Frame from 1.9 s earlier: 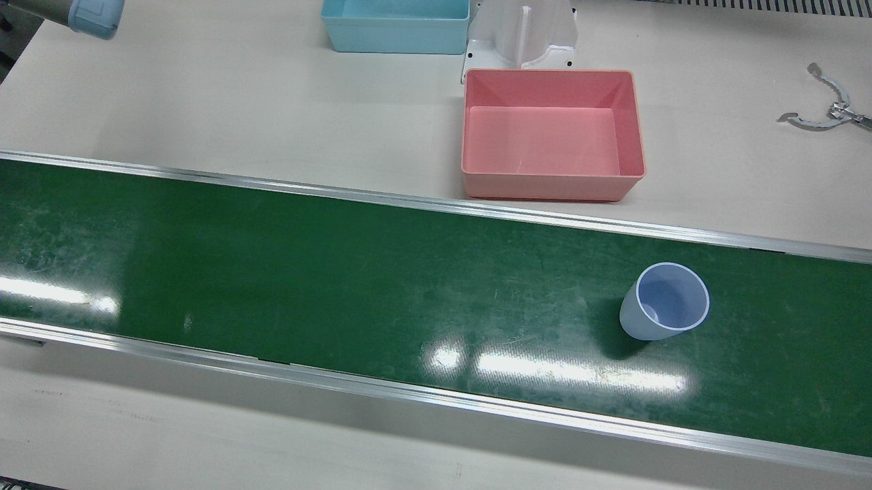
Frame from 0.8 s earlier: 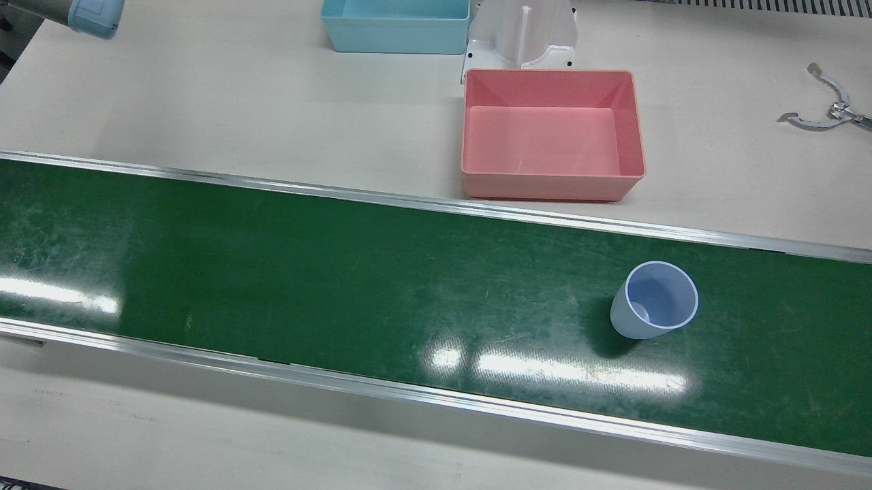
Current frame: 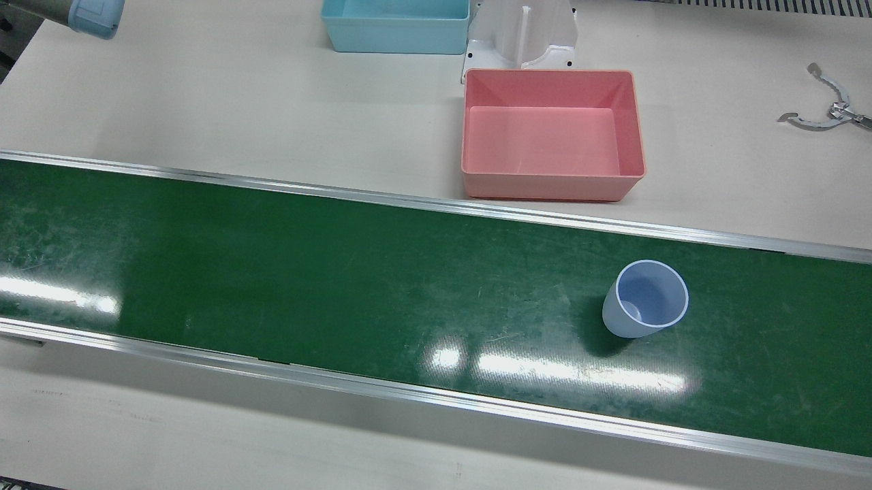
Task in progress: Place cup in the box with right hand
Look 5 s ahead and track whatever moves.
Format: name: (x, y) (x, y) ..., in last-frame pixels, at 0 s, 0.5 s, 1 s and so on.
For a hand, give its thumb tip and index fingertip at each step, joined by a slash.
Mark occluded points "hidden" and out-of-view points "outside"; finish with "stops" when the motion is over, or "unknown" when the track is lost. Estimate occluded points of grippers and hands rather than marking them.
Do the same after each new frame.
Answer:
light blue plastic cup: (646, 298) (641, 298) (635, 297) (630, 297) (626, 296) (620, 295) (615, 294) (610, 293) (605, 292) (600, 292) (595, 291)

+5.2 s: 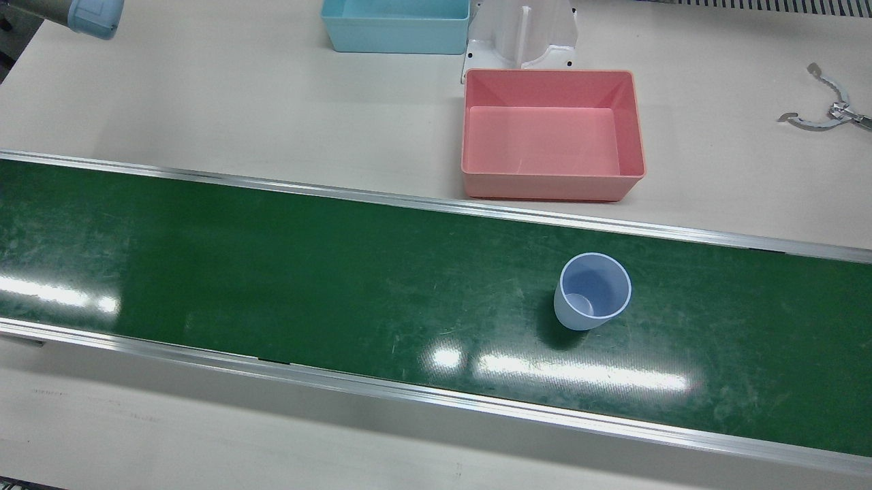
light blue plastic cup: (593, 291) (588, 290) (582, 289) (577, 288) (573, 288) (568, 287) (563, 287) (558, 286) (553, 286) (548, 285) (542, 284)

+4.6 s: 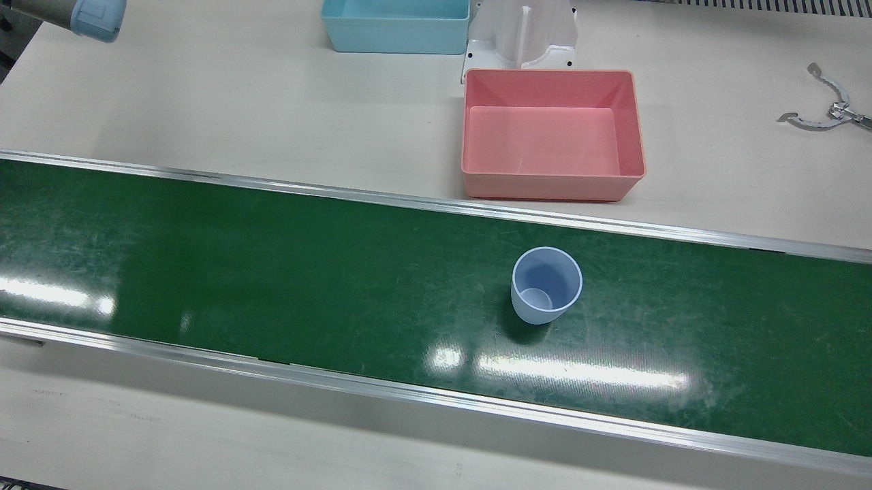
light blue plastic cup: (546, 284) (541, 284) (536, 284) (531, 283) (526, 282) (521, 281) (516, 280) (511, 279) (505, 279) (501, 278) (496, 278)
five-fingered robot hand: outside outside outside outside outside (134, 159)/(79, 289) (153, 185)/(99, 303) (182, 224)/(129, 324) (169, 212)/(123, 312) (199, 212)/(161, 319) (272, 211)/(241, 321)

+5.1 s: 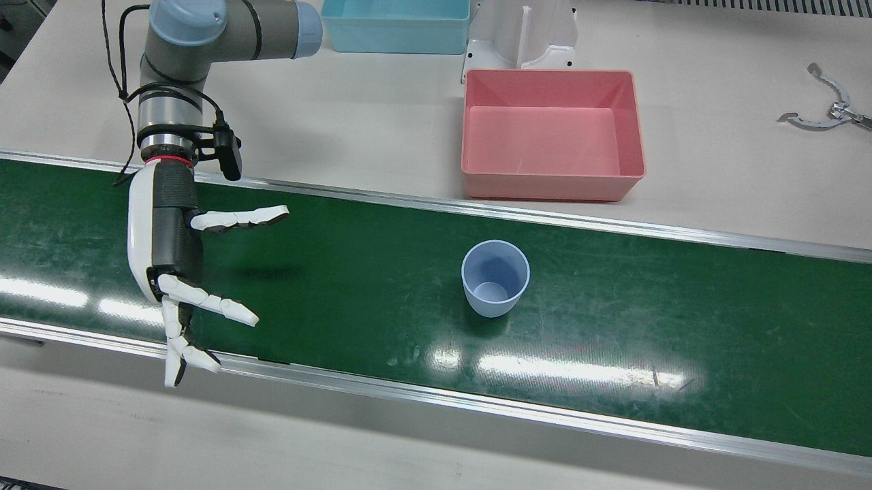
light blue plastic cup: (495, 278) (490, 277) (485, 276) (480, 276) (476, 275) (471, 274) (465, 274) (461, 273) (455, 272) (451, 272) (446, 271)
five-fingered robot hand: (286, 211)/(256, 321) (341, 223)/(312, 330) (393, 234)/(366, 339) (404, 229)/(379, 336) (416, 224)/(393, 333) (422, 220)/(401, 331) (421, 221)/(400, 331) (420, 222)/(398, 331) (422, 223)/(399, 331) stops

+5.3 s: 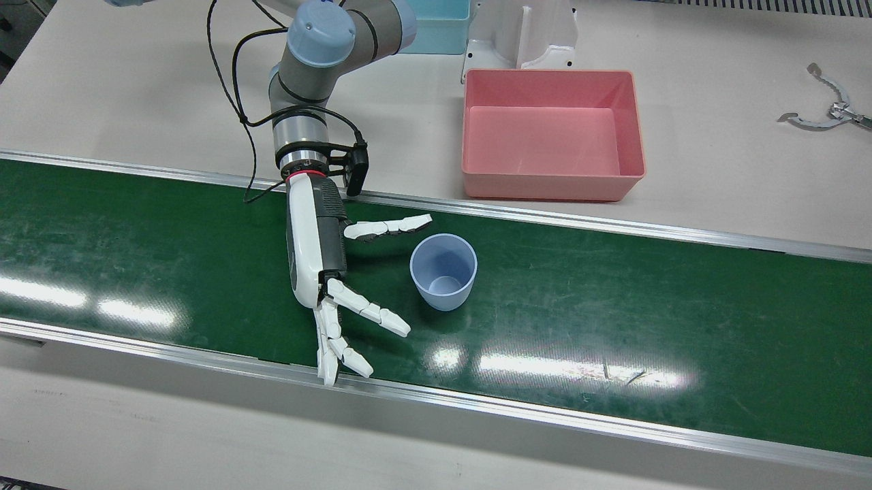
light blue plastic cup: (443, 271) (438, 270) (434, 270) (429, 269) (424, 269) (419, 268) (415, 266) (410, 264) (411, 259) (413, 252) (438, 192)
five-fingered robot hand: (429, 218)/(407, 331) (430, 218)/(409, 330) (431, 218)/(411, 329) (433, 218)/(413, 328) (434, 219)/(415, 326) (436, 220)/(417, 325) (437, 217)/(420, 320) (439, 217)/(424, 314) (442, 219)/(428, 307) (445, 219)/(432, 298) (467, 157)/(463, 234)

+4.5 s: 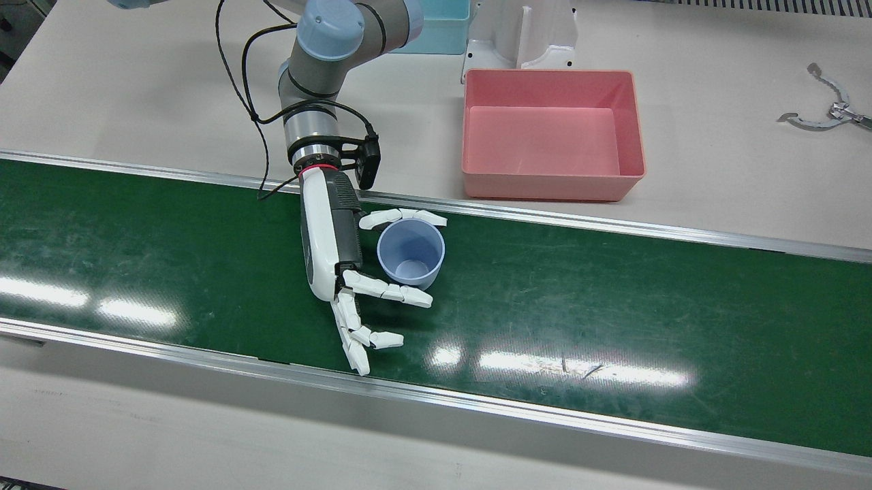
light blue plastic cup: (411, 255) (437, 194) (462, 134) (494, 102) (514, 94) (524, 90) (513, 96) (500, 104) (490, 109) stops
five-fingered robot hand: (444, 222)/(431, 301) (466, 159)/(462, 237) (487, 97)/(492, 173) (514, 65)/(525, 134) (529, 59)/(545, 122) (534, 56)/(555, 115) (536, 47)/(559, 115) (538, 37)/(563, 115) (506, 44)/(527, 126) (376, 100)/(375, 165) (245, 157)/(223, 204)

